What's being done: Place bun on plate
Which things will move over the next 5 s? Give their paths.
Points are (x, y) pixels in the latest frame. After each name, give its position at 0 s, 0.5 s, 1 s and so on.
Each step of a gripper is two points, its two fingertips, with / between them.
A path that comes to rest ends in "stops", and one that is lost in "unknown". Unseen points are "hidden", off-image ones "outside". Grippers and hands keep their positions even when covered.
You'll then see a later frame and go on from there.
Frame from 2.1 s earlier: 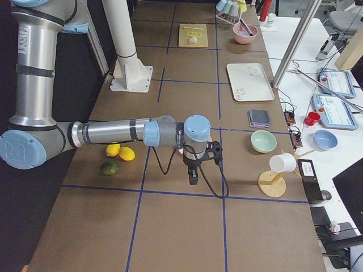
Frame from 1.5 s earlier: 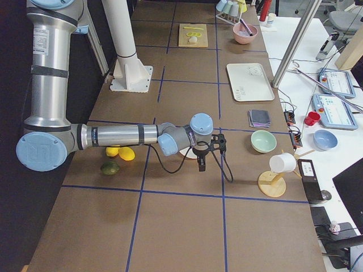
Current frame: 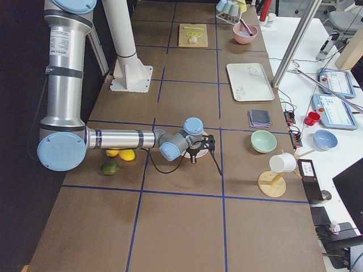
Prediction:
round cream plate: (195, 145) (199, 123) (201, 105) (198, 96) (195, 87) (193, 79) stops
left gripper: (193, 163)/(193, 159) (200, 140)/(200, 137) (203, 122)/(203, 119) (199, 110)/(199, 108) (195, 99)/(195, 97) (196, 94)/(196, 92) (213, 108)/(215, 106) (221, 128)/(224, 125) (206, 163)/(208, 160) (191, 197)/(191, 193) (191, 197)/(191, 193)

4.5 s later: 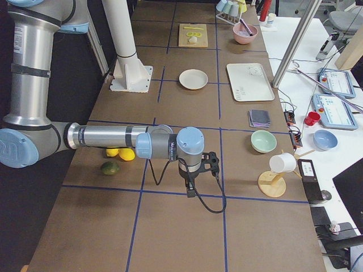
small white bun: (193, 39) (193, 39) (193, 39) (193, 39) (193, 39) (193, 39) (193, 39) (193, 43) (194, 58) (195, 74) (194, 79)
right gripper: outside outside (202, 10)/(202, 8) (199, 22)/(199, 20) (196, 34)/(196, 32) (194, 40)/(194, 38) (194, 41)/(194, 38) (195, 45)/(195, 43) (196, 60)/(196, 58) (197, 75)/(198, 73) (197, 81)/(197, 78)

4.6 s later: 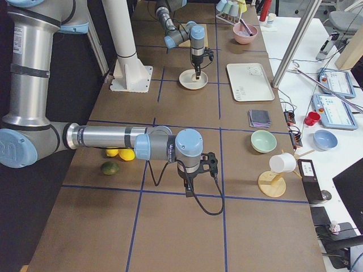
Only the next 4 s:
right gripper: (197, 79)/(198, 76) (196, 81)/(197, 79) (200, 60)/(201, 58) (205, 35)/(206, 32) (209, 18)/(210, 15) outside outside outside outside

